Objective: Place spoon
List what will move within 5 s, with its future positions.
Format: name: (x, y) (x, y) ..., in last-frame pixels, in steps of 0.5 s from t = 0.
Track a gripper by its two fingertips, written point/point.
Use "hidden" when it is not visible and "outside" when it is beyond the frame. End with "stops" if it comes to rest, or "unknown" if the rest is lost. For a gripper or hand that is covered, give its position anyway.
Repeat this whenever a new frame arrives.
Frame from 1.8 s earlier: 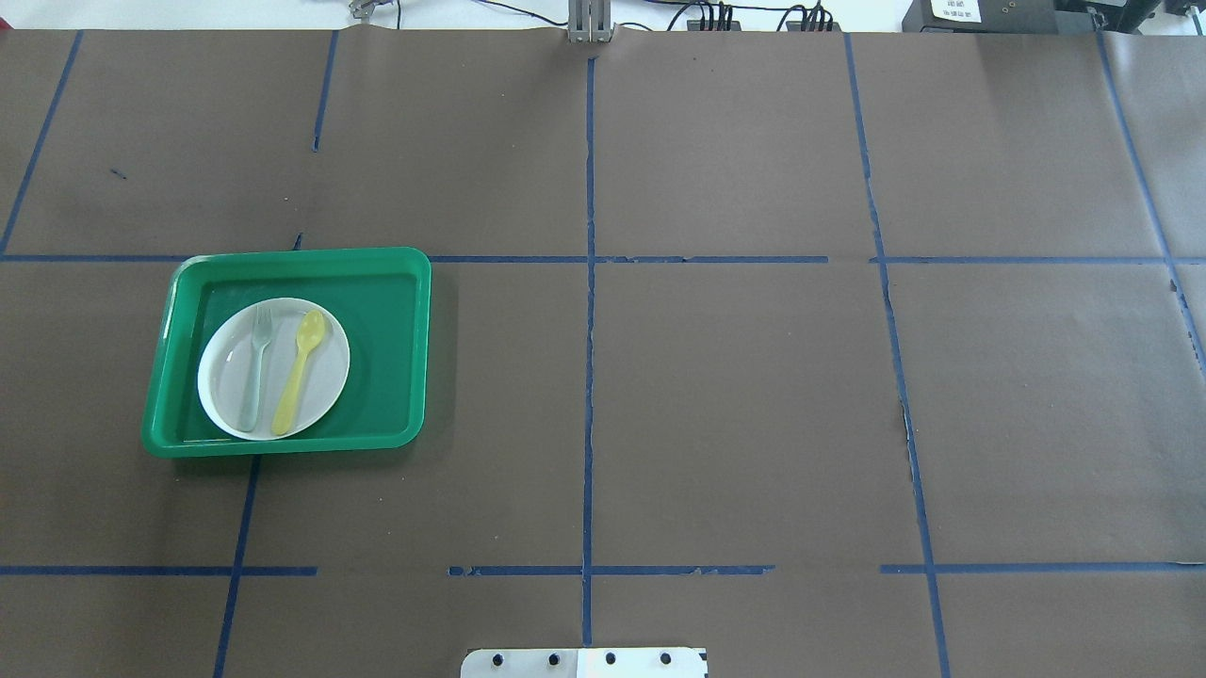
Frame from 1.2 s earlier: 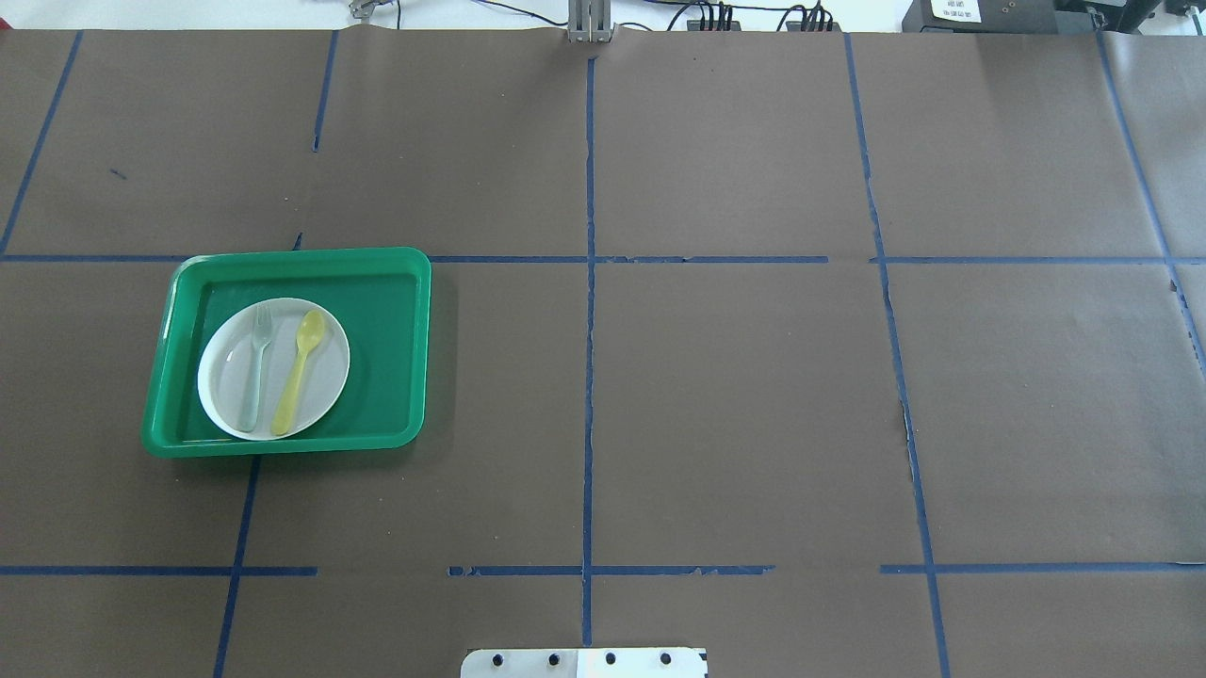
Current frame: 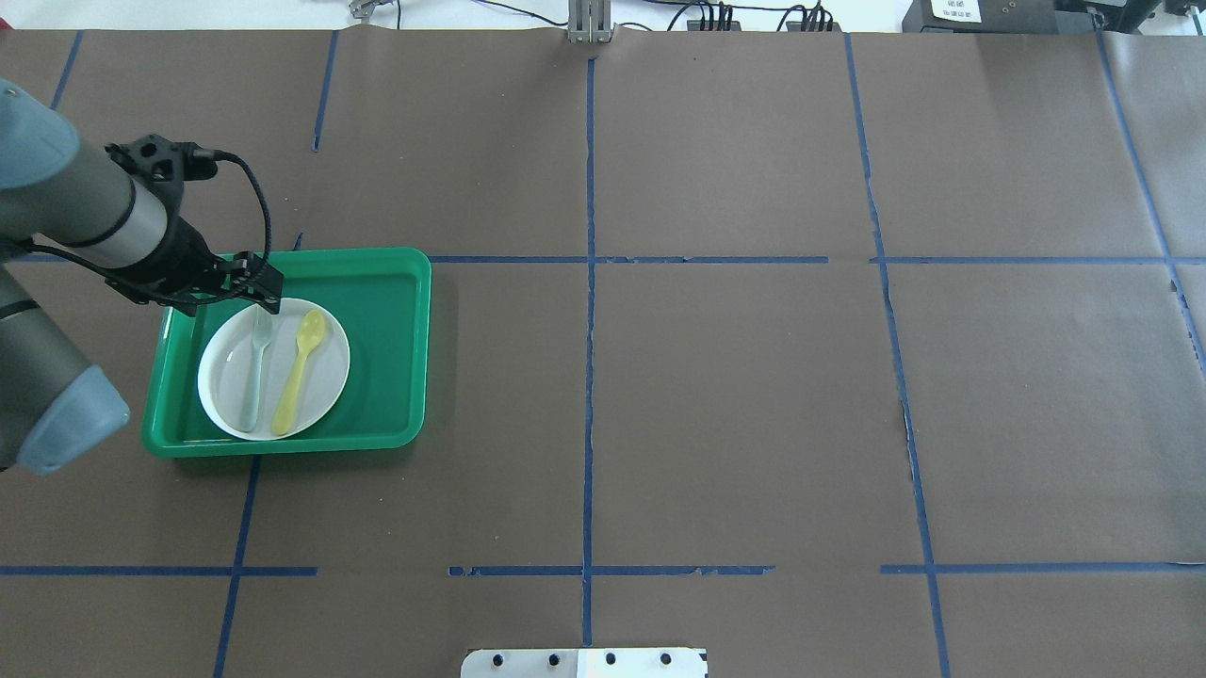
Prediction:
yellow plastic spoon: (298, 371) (298, 371) (298, 371) (298, 371) (298, 371) (299, 371) (292, 359) (277, 332) (261, 305) (301, 310) (363, 328)
robot's left gripper: (194, 308)/(270, 307) (250, 335)/(313, 335) (267, 356)/(319, 356) (272, 364)/(323, 366) (274, 369)/(325, 371) (281, 371)/(322, 373) (294, 373)/(305, 374) (283, 355)/(295, 356) (244, 304)/(257, 305) (308, 296)/(321, 295) (358, 331)/(370, 330)

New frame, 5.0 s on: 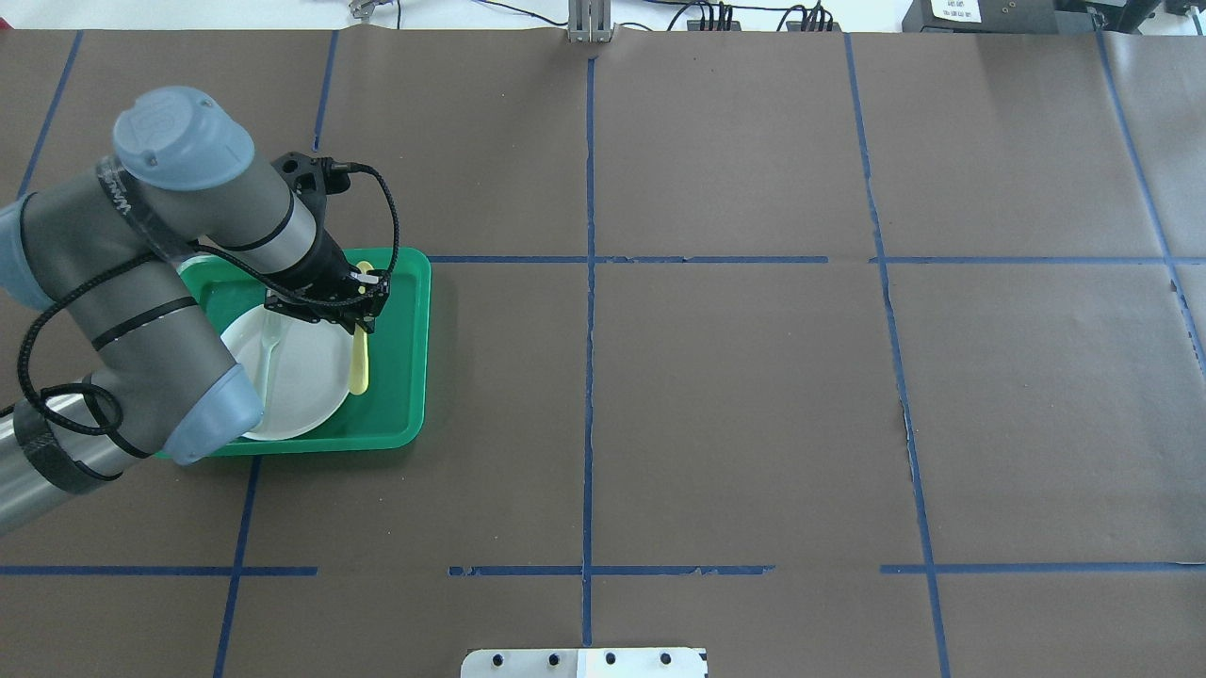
yellow plastic spoon: (362, 326) (381, 362) (383, 365) stops
robot's left gripper: (357, 329)/(369, 328) (377, 366)/(388, 365) (378, 368)/(390, 367) (378, 368)/(390, 367) (363, 366)/(405, 363) (352, 356)/(408, 352) (318, 310)/(388, 303) (181, 187)/(263, 188) outside/(10, 151) outside outside

